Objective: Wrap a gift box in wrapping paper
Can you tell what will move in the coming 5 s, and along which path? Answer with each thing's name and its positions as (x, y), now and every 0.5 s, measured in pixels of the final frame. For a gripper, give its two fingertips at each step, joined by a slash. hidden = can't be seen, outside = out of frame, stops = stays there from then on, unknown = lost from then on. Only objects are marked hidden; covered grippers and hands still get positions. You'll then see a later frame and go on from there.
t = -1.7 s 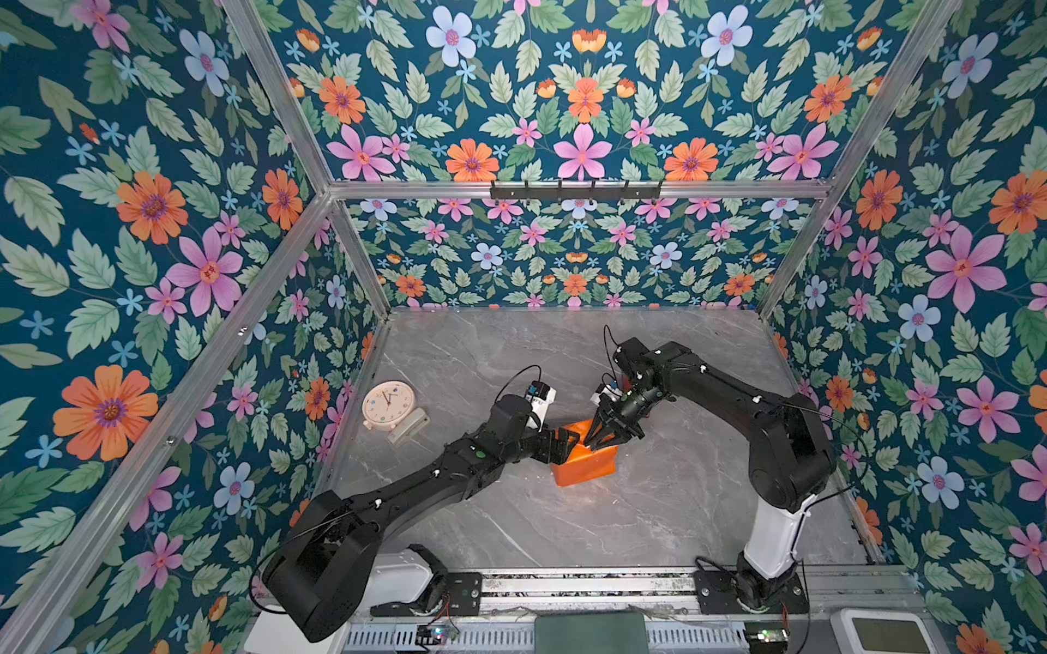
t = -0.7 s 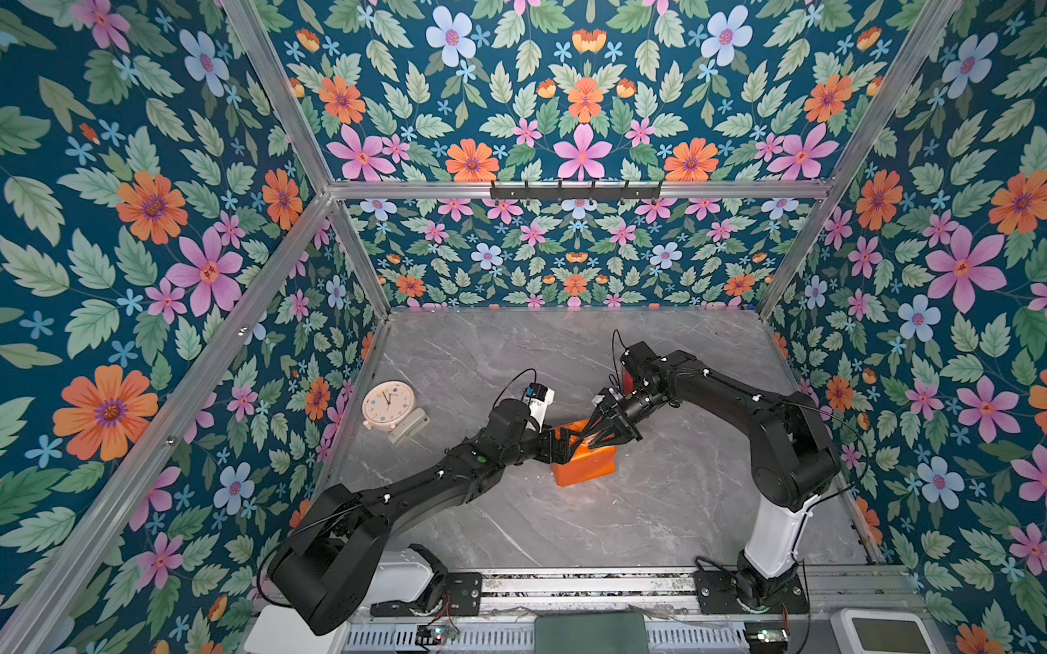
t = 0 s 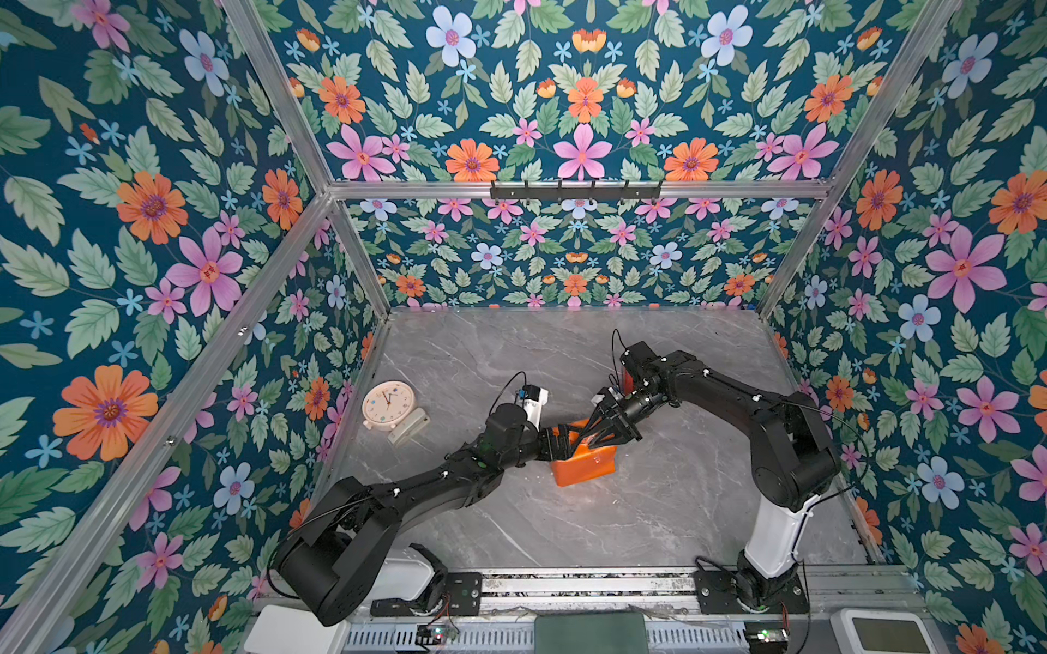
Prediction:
robot's right gripper: (580, 436)/(588, 446) (580, 435)/(588, 445) (581, 434)/(589, 443) (583, 433)/(592, 442) (591, 430)/(600, 438) (591, 423)/(597, 426) (590, 423)/(593, 424) (591, 436)/(594, 435) (593, 434)/(599, 429) stops

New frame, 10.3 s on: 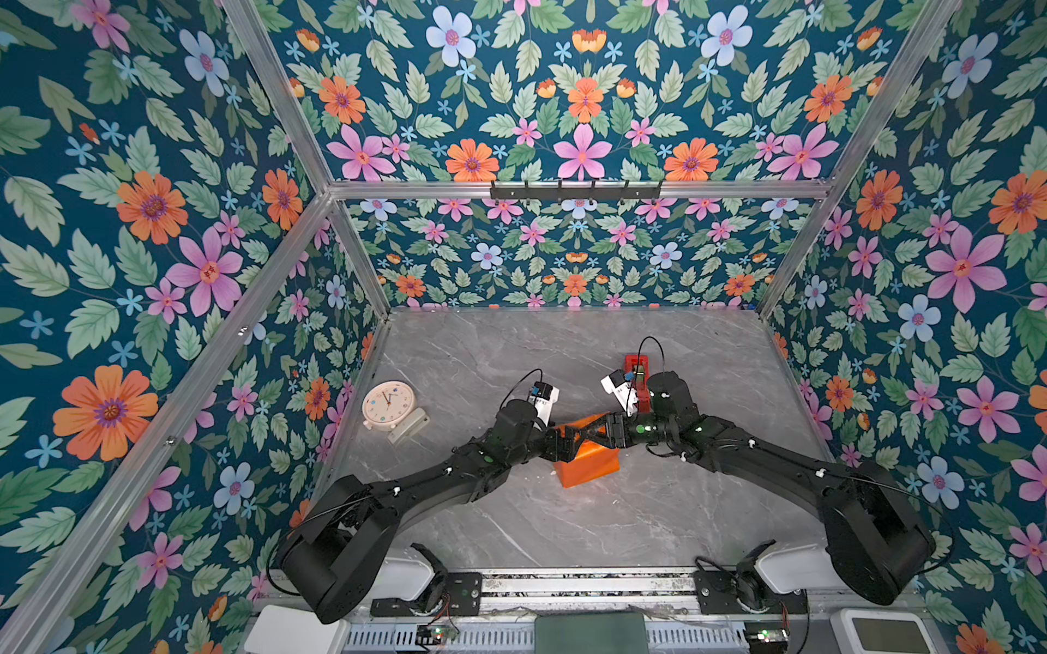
robot's right gripper: (581, 434)/(590, 432) (581, 434)/(591, 433) (581, 435)/(591, 434) (581, 435)/(590, 433) (580, 434)/(590, 433) (581, 434)/(590, 433) (581, 430)/(591, 430) (582, 423)/(593, 425) (589, 422)/(600, 423) (600, 412)/(614, 413) (594, 421)/(598, 421)

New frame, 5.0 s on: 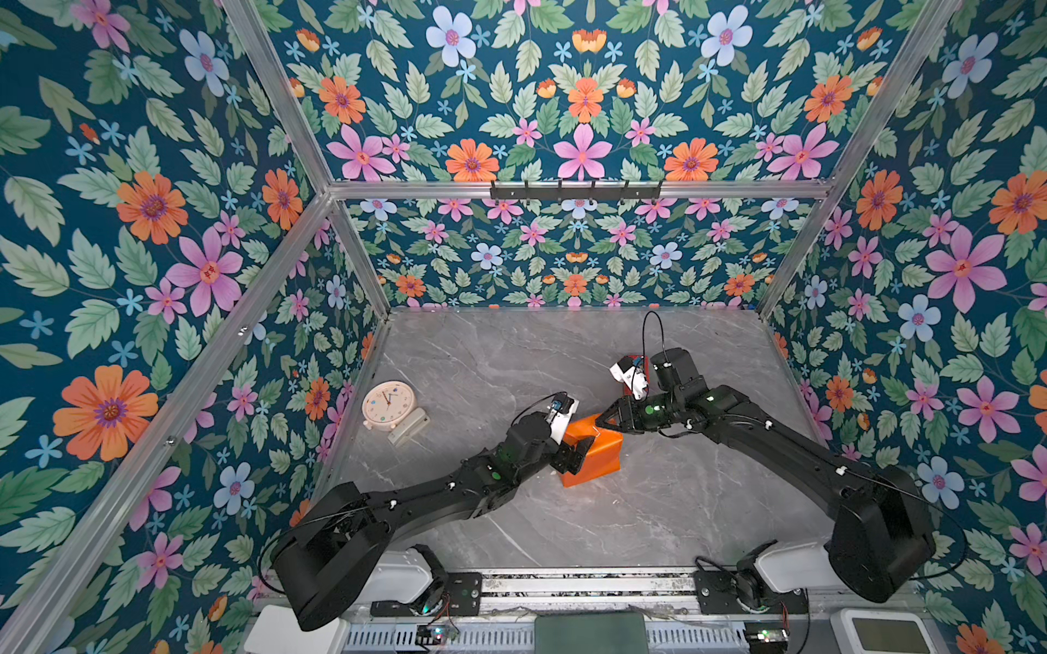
orange wrapped gift box: (589, 450) (589, 450) (589, 450) (589, 450) (589, 450) (589, 449) (587, 448) (585, 446) (582, 440) (569, 414) (566, 409)
robot's left gripper: (560, 419)/(591, 439) (561, 419)/(592, 439) (560, 415)/(592, 436) (565, 412)/(594, 430) (568, 416)/(595, 434) (566, 406)/(597, 425) (549, 402)/(584, 418) (534, 412)/(569, 422) (509, 394)/(545, 395) (499, 398)/(534, 396) (441, 385)/(482, 376)
robot's right gripper: (596, 421)/(599, 422) (594, 427)/(598, 428) (594, 428)/(597, 429) (594, 428)/(597, 428) (594, 421)/(597, 422) (598, 419)/(600, 420) (599, 415)/(603, 416) (609, 456)/(615, 455) (585, 436)/(589, 435) (588, 398)/(596, 397) (689, 387)/(733, 396)

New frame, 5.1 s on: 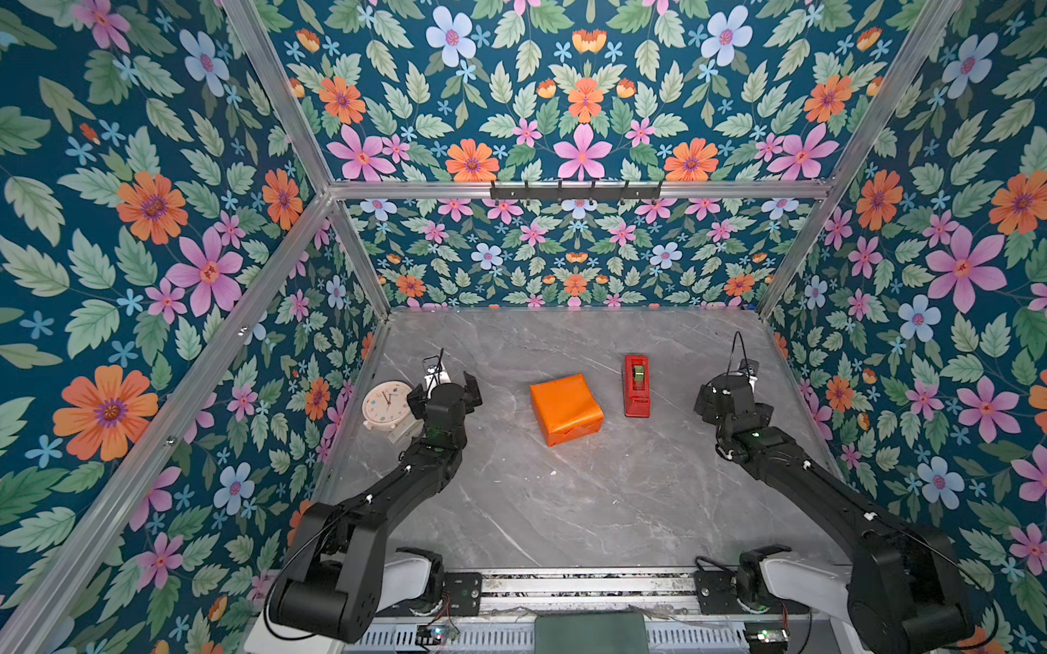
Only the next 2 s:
robot's left gripper: (422, 385)/(463, 374) (408, 401)/(448, 393) stops

